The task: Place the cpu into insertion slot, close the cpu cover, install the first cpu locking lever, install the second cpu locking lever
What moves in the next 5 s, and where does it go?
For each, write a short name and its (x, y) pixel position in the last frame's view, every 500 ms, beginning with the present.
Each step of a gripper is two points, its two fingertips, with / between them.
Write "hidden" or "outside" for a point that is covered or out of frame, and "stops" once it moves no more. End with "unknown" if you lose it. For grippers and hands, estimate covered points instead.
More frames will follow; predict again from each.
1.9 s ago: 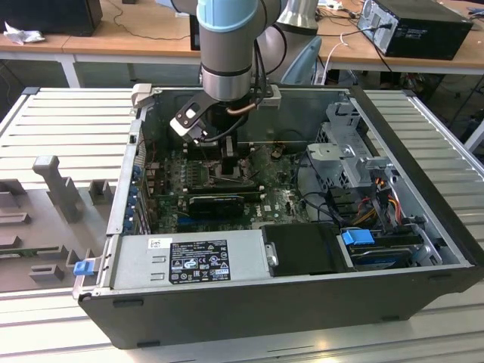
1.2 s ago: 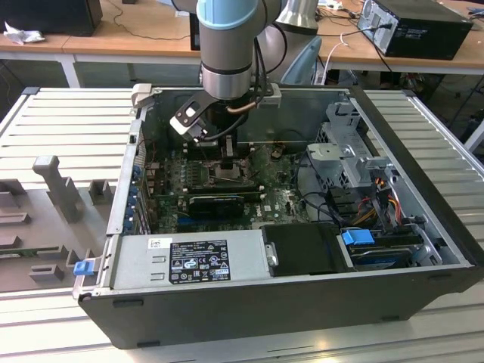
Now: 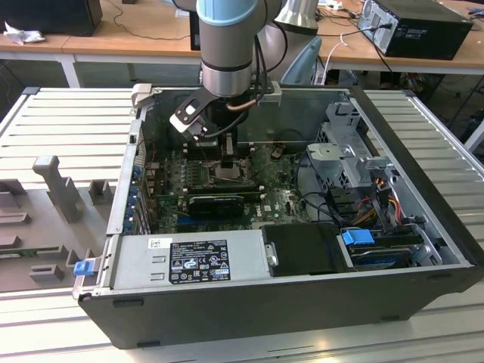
gripper: (227, 169)/(227, 169) (228, 169)/(228, 168) (234, 169)/(234, 169) (234, 168)/(234, 168) (234, 167)/(234, 167) (234, 165)/(234, 165) (235, 163)/(234, 162) (236, 161)/(236, 161) (237, 158)/(237, 158) (239, 155)/(239, 155) (243, 154)/(243, 154)

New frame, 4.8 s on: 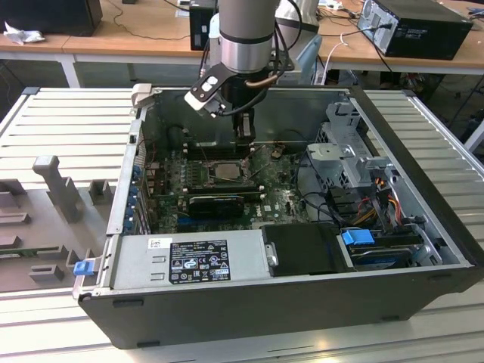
gripper: (241, 154)/(241, 154) (246, 154)/(246, 154) (252, 154)/(252, 154) (261, 154)/(261, 153) (273, 153)/(273, 153) (280, 156)/(280, 156) (278, 158)/(278, 158) (276, 159)/(276, 159) stops

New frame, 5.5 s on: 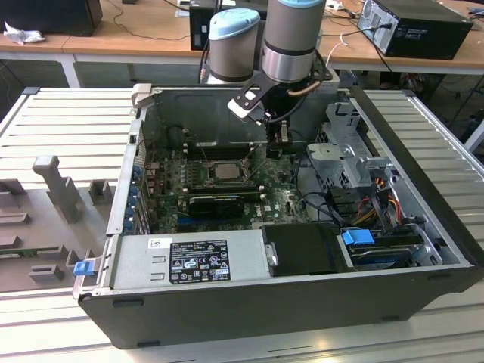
gripper: (272, 159)/(272, 159) (271, 159)/(271, 159) (270, 159)/(270, 159) (268, 159)/(268, 159) (267, 159)/(267, 159) (265, 159)/(265, 159) (264, 159)/(264, 159) (263, 159)/(263, 159) (262, 159)/(262, 159) stops

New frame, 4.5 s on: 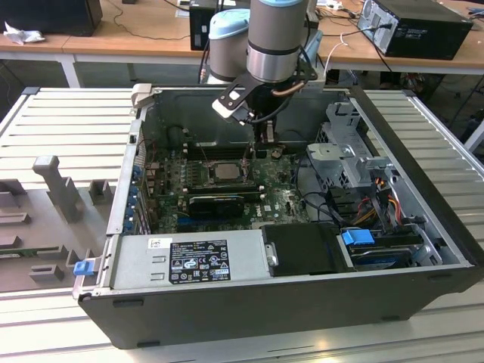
metal cpu socket cover: (248, 158) (247, 158) (246, 158) (244, 158) (239, 162) (234, 166) (230, 169) stops
gripper: (260, 159)/(260, 159) (259, 159)/(259, 159) (257, 159)/(257, 159) (254, 159)/(254, 159) (252, 159)/(252, 159) (249, 161)/(249, 161) (242, 166)/(242, 166) (232, 167)/(232, 167) (230, 167)/(230, 167) (226, 167)/(226, 167) (225, 165)/(225, 165)

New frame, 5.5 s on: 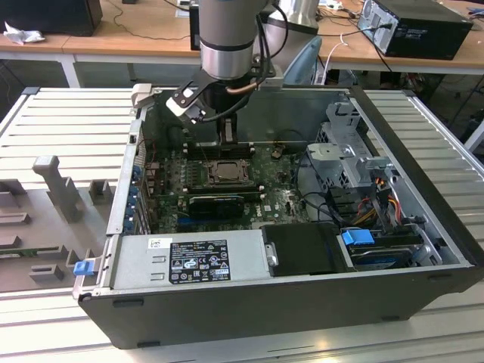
gripper: (225, 158)/(225, 158) (226, 152)/(226, 152) (226, 146)/(226, 146) stops

